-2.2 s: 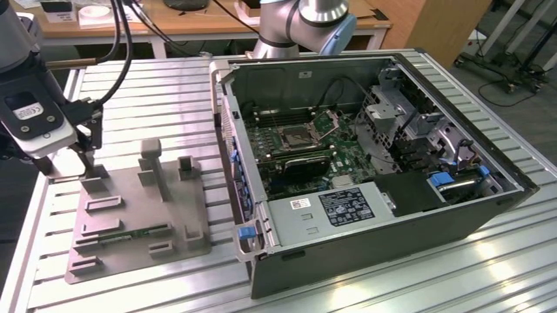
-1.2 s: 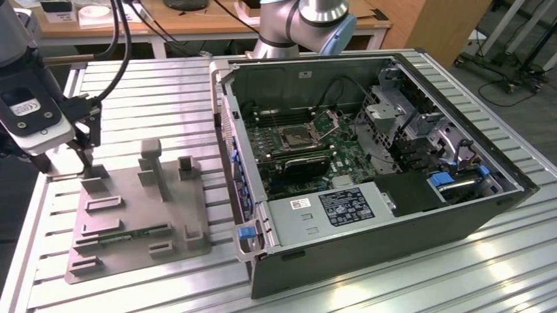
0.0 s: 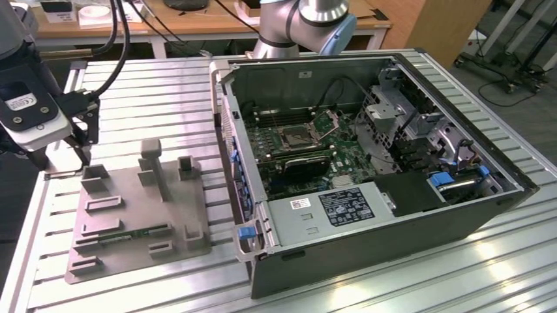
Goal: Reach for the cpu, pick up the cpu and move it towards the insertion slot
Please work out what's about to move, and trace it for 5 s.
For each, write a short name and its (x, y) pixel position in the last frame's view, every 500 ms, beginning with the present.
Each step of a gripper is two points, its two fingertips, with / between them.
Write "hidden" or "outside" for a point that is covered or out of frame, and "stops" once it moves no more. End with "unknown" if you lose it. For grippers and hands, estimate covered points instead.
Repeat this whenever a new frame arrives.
silver square CPU: (64, 161) (63, 160) (62, 159) (61, 158) (61, 156) (60, 155) (59, 154) (58, 153) stops
gripper: (116, 196)/(83, 201) (116, 195)/(82, 200) (116, 194)/(82, 199) (115, 194)/(81, 198) (115, 193)/(80, 198) (114, 192)/(80, 197) (114, 191)/(79, 196) (113, 190)/(78, 195) stops

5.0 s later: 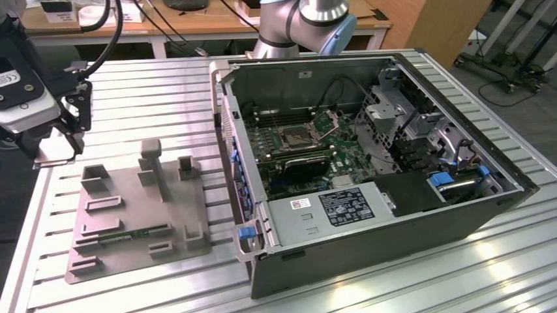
silver square CPU: (56, 150) (55, 149) (54, 148) (53, 147) (52, 146) (51, 145) (50, 144) (49, 142) (49, 141) stops

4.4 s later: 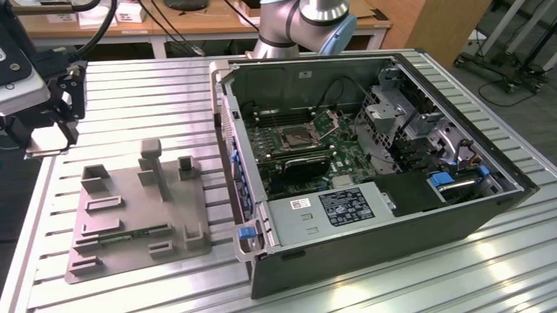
silver square CPU: (48, 140) (47, 139) (46, 138) (45, 136) (44, 135) (43, 134) (42, 132) (41, 131) (40, 130) stops
gripper: (108, 179)/(71, 184) (107, 178)/(70, 183) (107, 177)/(70, 182) (106, 176)/(69, 180) (106, 175)/(68, 179) (105, 174)/(68, 178) (105, 173)/(67, 177) (104, 171)/(66, 176) (103, 170)/(66, 175) stops

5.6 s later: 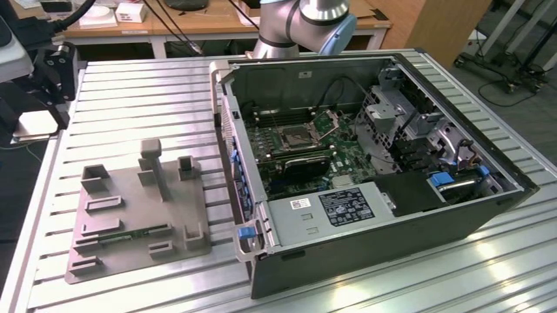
silver square CPU: (37, 125) (36, 123) (35, 122) (34, 120) (33, 119) (32, 118) (30, 116) (30, 115) (29, 114) stops
gripper: (102, 166)/(63, 171) (101, 165)/(62, 170) (101, 164)/(62, 169) (100, 163)/(61, 168) (100, 162)/(60, 167) (99, 161)/(60, 166) (99, 160)/(59, 165) (98, 159)/(58, 164) stops

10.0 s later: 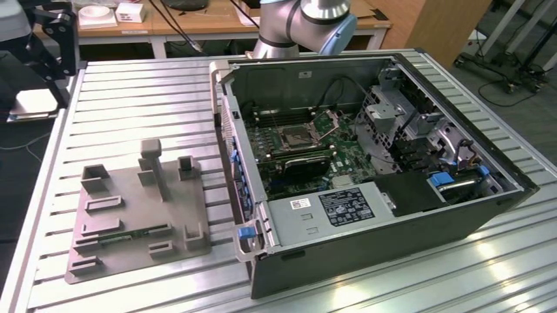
silver square CPU: (35, 103) (36, 103) (38, 103) (39, 103) (40, 103) (42, 103) (43, 103) (44, 103) stops
gripper: (105, 149)/(64, 154) (106, 150)/(65, 154) (107, 150)/(66, 154) (108, 150)/(68, 154) (109, 150)/(69, 154) (110, 149)/(70, 154) (111, 149)/(71, 154) (112, 149)/(72, 154) stops

